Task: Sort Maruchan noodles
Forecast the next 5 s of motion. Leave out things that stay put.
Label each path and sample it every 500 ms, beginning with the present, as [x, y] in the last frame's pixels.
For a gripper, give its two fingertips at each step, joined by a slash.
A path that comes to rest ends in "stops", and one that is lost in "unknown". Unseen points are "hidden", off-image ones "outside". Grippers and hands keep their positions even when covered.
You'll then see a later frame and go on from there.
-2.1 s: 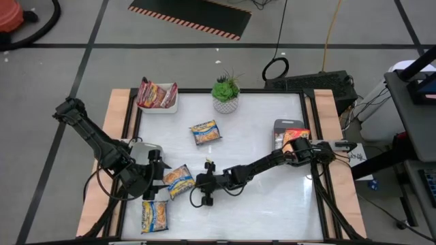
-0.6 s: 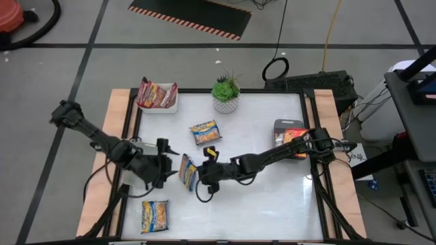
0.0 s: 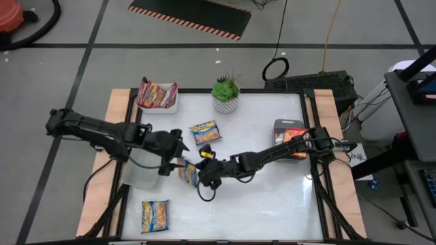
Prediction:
robot's left gripper: [188, 151]/[184, 166] [186, 156]/[182, 170] [184, 161]/[179, 175] [183, 166]/[177, 180] [183, 159]/[183, 168] [184, 167]/[183, 174] [183, 165]/[183, 171] [183, 164]/[183, 170] [185, 162]/[185, 168] [185, 163]/[185, 169] [186, 166]/[186, 172]
robot's right gripper: [195, 165]/[195, 165] [193, 164]/[193, 164] [193, 165]/[193, 165] [192, 165]/[192, 165] [192, 165]/[192, 165] [192, 166]/[192, 165] [195, 162]/[195, 156] [208, 168]/[211, 159] [206, 179]/[210, 166] [203, 177]/[206, 164] [193, 183]/[195, 170]

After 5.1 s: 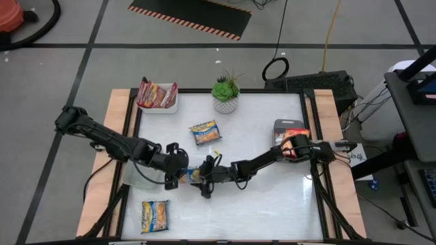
blue and orange noodle packet: [190, 175] [190, 175] [189, 174] [193, 164] [196, 156] [197, 154] [197, 152] [195, 149] [192, 146] [193, 143] [186, 140]
robot's left gripper: [185, 167]/[185, 173] [184, 172]/[183, 178] [183, 171]/[183, 179] [186, 159]/[185, 174] [193, 148]/[194, 162] [197, 146]/[196, 158] [194, 150]/[194, 157] [178, 135]/[176, 143] [185, 141]/[183, 151] [191, 139]/[190, 147] [184, 135]/[183, 144]
robot's right gripper: [191, 183]/[193, 170] [191, 179]/[192, 174] [192, 175]/[193, 170] [198, 164]/[199, 159] [198, 158]/[199, 153] [199, 155]/[199, 150] [201, 154]/[203, 145] [218, 150]/[220, 138] [215, 156]/[216, 143] [210, 155]/[211, 142] [206, 157]/[207, 145]

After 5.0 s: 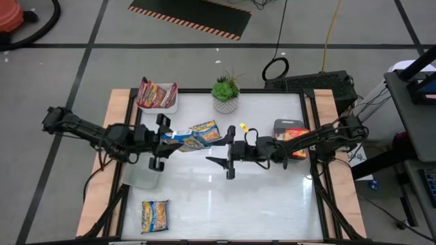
blue and orange noodle packet: [186, 140] [191, 148] [191, 150] [191, 152] [198, 152] [204, 152] [206, 158] [206, 163] [205, 164] stops
robot's left gripper: [184, 135]/[183, 144] [188, 141]/[187, 151] [188, 145]/[186, 155] [191, 147]/[189, 156] [176, 138]/[173, 153] [176, 135]/[176, 149] [191, 142]/[191, 157] [202, 147]/[201, 160] [199, 151]/[198, 164] [196, 155]/[196, 168] [199, 157]/[198, 167]
robot's right gripper: [206, 157]/[207, 145] [194, 163]/[194, 150] [193, 160]/[194, 147] [194, 158]/[194, 152] [195, 158]/[195, 152] [208, 156]/[209, 151] [210, 161]/[210, 157] [210, 168]/[210, 164] [207, 168]/[207, 164] [205, 165]/[205, 160] [203, 167]/[203, 162]

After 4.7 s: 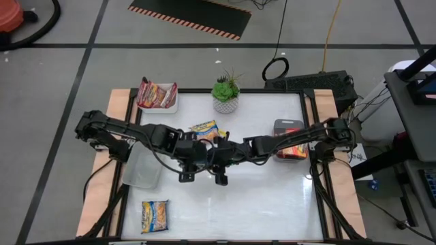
blue and orange noodle packet: [203, 164] [202, 164] [200, 163] [183, 160] [167, 157] [151, 154] [148, 154] [146, 155] hidden [154, 144] [154, 143]
gray plastic container: [144, 165] [144, 165] [144, 165] [144, 165] [144, 165] [144, 165] [144, 165] [143, 165] [146, 162] [152, 155] [155, 151]
robot's left gripper: [199, 155]/[198, 168] [199, 159]/[198, 166] [198, 159]/[197, 166] [182, 157]/[180, 164] [161, 154]/[159, 160] [154, 151]/[152, 157] [146, 148]/[145, 154] [147, 152]/[146, 158] [155, 154]/[155, 160] [155, 138]/[157, 143] [157, 138]/[159, 143]
robot's right gripper: [202, 167]/[202, 162] [203, 167]/[203, 162] [202, 164]/[202, 158] [208, 161]/[210, 148] [210, 163]/[212, 149] [210, 161]/[212, 147] [211, 161]/[213, 147] stops

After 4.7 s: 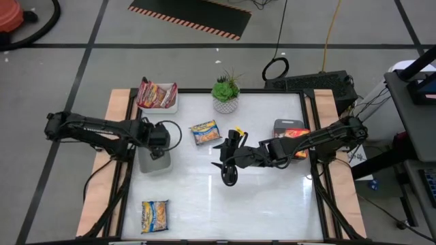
robot's left gripper: [154, 135]/[157, 140] [155, 134]/[157, 138] [154, 132]/[157, 138] [152, 129]/[158, 139] [150, 121]/[157, 130] [165, 134]/[170, 145] [165, 137]/[170, 148] [168, 146]/[172, 158] stops
robot's right gripper: [211, 162]/[213, 148] [214, 163]/[216, 149] [215, 167]/[216, 153] [215, 167]/[216, 153] [213, 163]/[215, 150] [220, 152]/[223, 141] [217, 144]/[221, 134] [217, 141]/[220, 132] [220, 141]/[223, 133] [223, 143]/[226, 136] [218, 141]/[221, 133]

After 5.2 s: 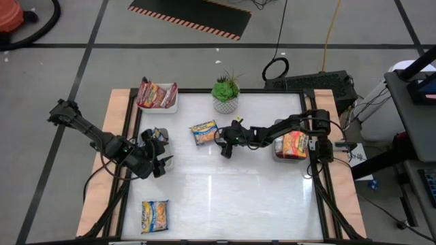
blue and orange noodle packet: [205, 133] [204, 133] [205, 134] [210, 140] [213, 143] [213, 140] [212, 152] [211, 149] [209, 147] stops
robot's left gripper: [169, 143]/[173, 156] [169, 144]/[173, 156] [168, 142]/[172, 154] [170, 141]/[176, 152] [185, 144]/[188, 156] [191, 144]/[194, 157] [198, 148]/[200, 162] [204, 151]/[206, 165] [204, 143]/[208, 156] [206, 145]/[208, 152] [206, 145]/[208, 152]
robot's right gripper: [217, 140]/[220, 132] [218, 136]/[219, 135] [216, 135]/[216, 135] [216, 139]/[216, 139] [219, 132]/[219, 132] [222, 131]/[222, 131] [220, 139]/[220, 139] [220, 141]/[220, 141] [219, 138]/[219, 138] stops

